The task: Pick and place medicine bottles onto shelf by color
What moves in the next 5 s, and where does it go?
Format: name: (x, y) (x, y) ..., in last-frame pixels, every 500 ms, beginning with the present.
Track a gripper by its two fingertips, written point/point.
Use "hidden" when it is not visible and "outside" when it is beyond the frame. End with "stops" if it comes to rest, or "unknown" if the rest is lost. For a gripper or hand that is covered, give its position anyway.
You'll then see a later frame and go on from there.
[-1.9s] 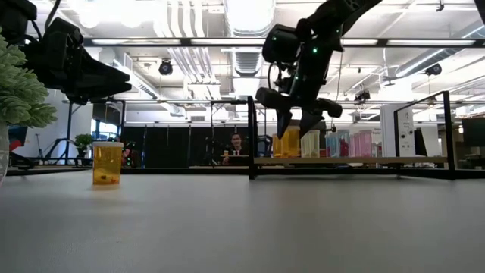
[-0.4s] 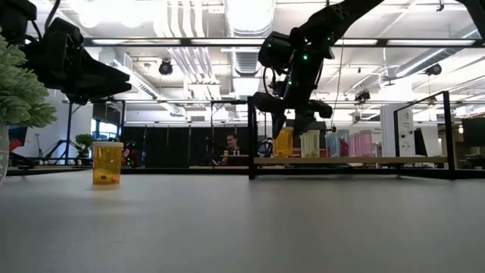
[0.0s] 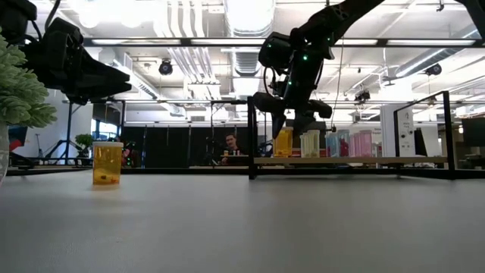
robot's right gripper: (273, 133)/(287, 135) (273, 136)/(286, 137) (272, 136)/(286, 137) (272, 136)/(286, 137) (273, 136)/(286, 137) (271, 136)/(288, 138) (267, 131)/(292, 135) (274, 106)/(299, 112) (279, 62)/(304, 78) (314, 43)/(332, 71) (340, 41)/(347, 73)

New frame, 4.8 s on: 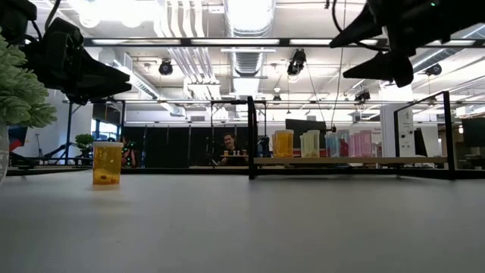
robot's left gripper: (128, 89)/(127, 81) (128, 89)/(127, 81) (128, 89)/(127, 81) (129, 72)/(125, 71) (124, 51)/(126, 45) (123, 59)/(128, 46) (135, 73)/(145, 61) (153, 90)/(167, 83) (157, 103)/(173, 98) (136, 121)/(155, 119) (117, 128)/(150, 126)
robot's right gripper: (330, 40)/(343, 69) (343, 37)/(349, 70) stops

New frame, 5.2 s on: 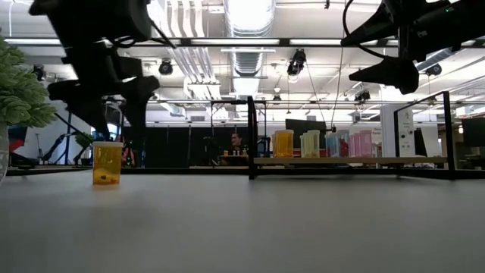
amber pill bottle: (107, 163) (107, 163) (107, 163) (107, 163) (123, 153) (148, 140) (211, 140) (238, 140) (264, 139) (285, 141) (283, 150)
robot's left gripper: (114, 131)/(146, 129) (105, 147)/(136, 143) (104, 165)/(132, 160) (113, 160)/(134, 157) (132, 150)/(145, 147) (156, 133)/(168, 130) (216, 132)/(229, 128) (265, 129)/(280, 125) (284, 126)/(299, 123) (283, 136)/(299, 133) (282, 147)/(298, 144)

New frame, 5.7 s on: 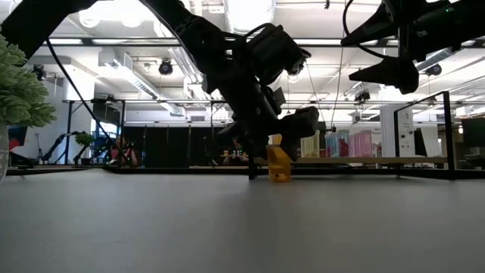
robot's left gripper: (276, 153)/(293, 150) (273, 154)/(298, 150) (251, 125)/(279, 120) (196, 93)/(203, 80) (157, 70)/(150, 63) (159, 83)/(151, 80) (160, 113)/(151, 116) (154, 98)/(144, 99) (132, 30)/(125, 16) (107, 1)/outside (108, 0)/outside
robot's right gripper: (343, 37)/(349, 70) (343, 37)/(349, 70) (343, 36)/(349, 70) (343, 37)/(349, 70) (343, 37)/(349, 70) (343, 37)/(349, 70) (343, 37)/(349, 70) (343, 36)/(349, 70) (342, 33)/(348, 66) (341, 28)/(347, 62) (338, 9)/(340, 49)

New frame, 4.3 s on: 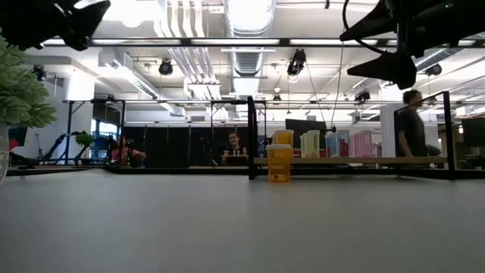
amber pill bottle: (279, 163) (279, 163) (279, 163) (279, 163) (279, 163) (279, 163) (279, 163) (279, 163) (280, 163) (283, 158) (285, 150)
robot's left gripper: (115, 8)/outside outside (112, 3)/outside (117, 8)/outside stops
robot's right gripper: (342, 31)/(348, 65) (341, 20)/(345, 56) (311, 16)/(321, 54) (271, 73)/(300, 96) (266, 111)/(302, 126) (273, 136)/(314, 144) (264, 148)/(304, 152) (260, 169)/(297, 170) (265, 174)/(287, 175) (265, 164)/(284, 166) (276, 141)/(294, 142)

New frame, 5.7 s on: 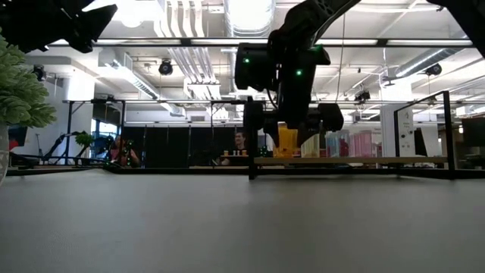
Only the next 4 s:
robot's right gripper: (277, 146)/(294, 147) (276, 149)/(292, 149) (276, 149)/(292, 150) (274, 149)/(293, 150) (272, 149)/(304, 150) (273, 151)/(306, 151) (272, 118)/(308, 122) (278, 70)/(305, 88) (293, 49)/(290, 71)

